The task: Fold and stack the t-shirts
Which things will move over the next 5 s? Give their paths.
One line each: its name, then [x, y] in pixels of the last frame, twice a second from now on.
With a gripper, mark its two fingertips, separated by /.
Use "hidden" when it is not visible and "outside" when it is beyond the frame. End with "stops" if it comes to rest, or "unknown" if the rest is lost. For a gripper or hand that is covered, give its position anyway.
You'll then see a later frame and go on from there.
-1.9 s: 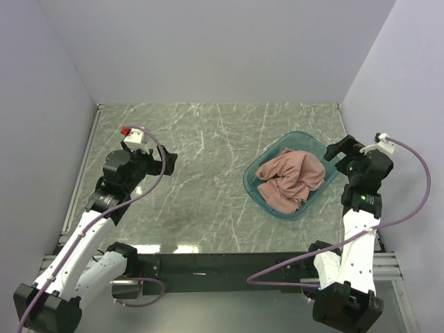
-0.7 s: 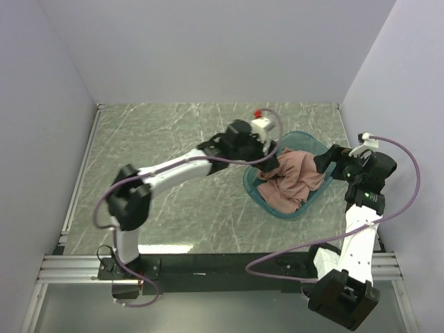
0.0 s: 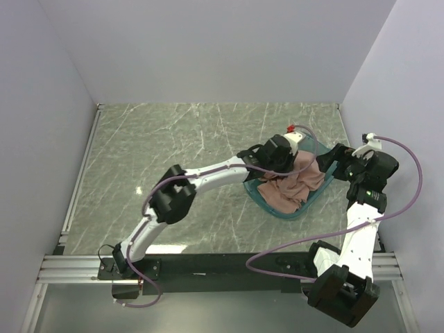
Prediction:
pink printed t-shirt: [290, 180] [264, 138] [222, 111] [216, 121] [225, 153] [228, 162] stops
teal plastic bin: [291, 175] [291, 175] [291, 175] [291, 175] [291, 175] [291, 175] [291, 175] [291, 175] [307, 170] [319, 163] [329, 156]
robot's left gripper: [293, 167]/[293, 167] [271, 96]/[271, 96] [217, 52]/[217, 52] [217, 60]/[217, 60] [204, 127]/[223, 133] [158, 160]/[182, 167] [154, 165]/[178, 172] stops
robot's right gripper: [318, 157]/[337, 163] [312, 159]/[331, 161] [311, 160]/[328, 160] [309, 161]/[326, 162] [304, 168]/[320, 166] [270, 169]/[285, 161] [266, 141]/[284, 146] [263, 150]/[281, 154] [275, 153]/[283, 154] [285, 152]/[290, 150] [304, 134]/[310, 132]

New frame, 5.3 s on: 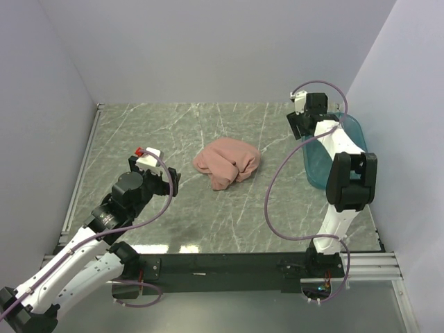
pink printed t-shirt: [228, 162] [228, 162] [228, 162] [228, 162] [228, 162] [228, 162] [227, 161] [221, 161] [198, 165] [186, 152] [186, 154]
robot's left gripper: [156, 166]/[180, 173] [169, 169]/[191, 180] [190, 173]/[209, 176] [190, 180]/[208, 174] [188, 184]/[204, 176] [187, 180]/[201, 173] [199, 167]/[202, 166] [191, 140]/[191, 140] [177, 130]/[177, 130] [174, 101]/[174, 101] [173, 105]/[173, 105]
robot's right gripper: [298, 134]/[313, 128] [275, 138]/[289, 123] [277, 165]/[290, 150] [278, 166]/[291, 152] [279, 166]/[292, 152] [279, 166]/[292, 153] [279, 167]/[292, 153] [278, 169]/[290, 156] [258, 176]/[267, 163] [231, 185]/[235, 168] [195, 168]/[196, 168]

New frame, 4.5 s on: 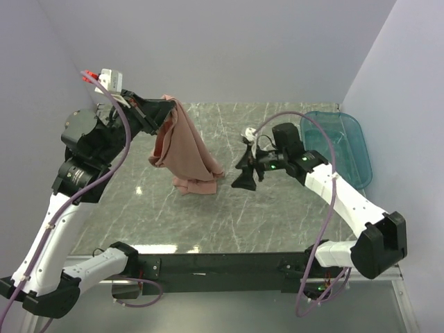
pink printed t-shirt: [185, 151] [186, 155] [206, 162] [230, 179] [226, 196] [223, 199] stops
robot's left gripper: [174, 101]/[174, 101] [173, 105]/[173, 105] [149, 116]/[149, 116] [154, 146]/[154, 146] [158, 185]/[158, 185] [144, 179]/[161, 168] [187, 188]/[197, 187] [208, 196]/[218, 199] [208, 193]/[216, 196] [206, 193]/[212, 195] [206, 196]/[206, 196]
robot's right gripper: [231, 185]/[235, 168] [195, 168]/[196, 168] [264, 121]/[264, 121] [265, 144]/[265, 144] [240, 147]/[245, 141] [248, 183]/[251, 173] [255, 177]/[258, 168] [255, 176]/[259, 167] [256, 176]/[260, 167] [257, 176]/[260, 167] [253, 201]/[253, 189]

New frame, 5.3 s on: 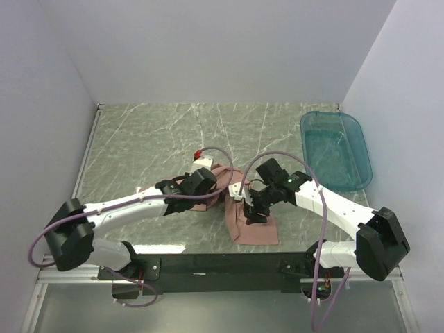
pink printed t-shirt: [221, 200] [221, 200] [221, 200] [227, 192] [239, 191] [255, 194] [255, 196] [252, 196] [252, 196] [248, 193] [247, 184]
robot's left gripper: [200, 192]/[200, 192] [198, 196]/[198, 196] [197, 198]/[197, 198] [189, 184]/[189, 184] [155, 141]/[155, 141] [188, 159]/[193, 161] [241, 224]/[250, 232] [266, 235]/[275, 244] [272, 239]/[274, 241] [248, 221]/[248, 221] [186, 163]/[186, 163]
robot's right gripper: [246, 224]/[244, 211] [243, 219]/[242, 209] [242, 215]/[242, 215] [257, 178]/[257, 178] [290, 113]/[290, 113] [298, 113]/[298, 113] [287, 120]/[287, 120] [286, 128]/[286, 128] [288, 128]/[288, 128] [294, 131]/[294, 131] [318, 119]/[318, 119]

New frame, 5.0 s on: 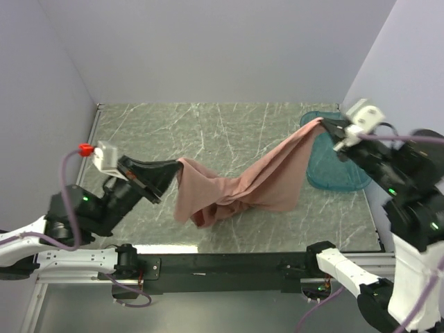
pink printed t-shirt: [247, 184] [233, 192] [231, 187] [223, 174] [223, 176] [223, 176] [223, 176] [223, 176] [220, 179] [217, 182] [216, 183]
robot's left gripper: [184, 161]/[184, 161] [147, 134]/[147, 134] [161, 118]/[161, 118] [156, 116]/[170, 108] [149, 131]/[168, 126] [189, 215]/[204, 209] [191, 232]/[208, 231] [193, 231]/[194, 231] [174, 233]/[174, 233] [155, 228]/[173, 223] [170, 170]/[189, 165]
robot's right gripper: [322, 117]/[322, 117] [337, 107]/[337, 107] [276, 121]/[276, 121] [267, 108]/[281, 103] [259, 187]/[262, 169] [265, 212]/[268, 195] [265, 210]/[269, 193] stops

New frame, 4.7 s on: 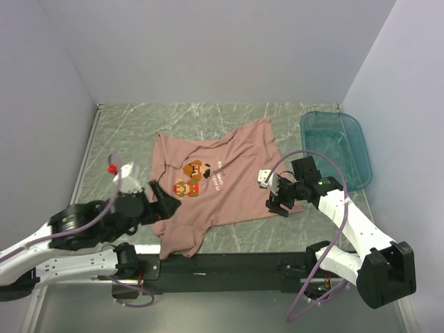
robot's left gripper: [160, 206]/[181, 201] [158, 156]/[174, 149] [154, 159]/[168, 153] [155, 159]/[168, 155] [165, 159]/[178, 156] [166, 158]/[175, 156] [165, 157]/[174, 156] [159, 163]/[168, 162] [157, 166]/[164, 165] [159, 167]/[162, 167] [159, 167]/[165, 166]

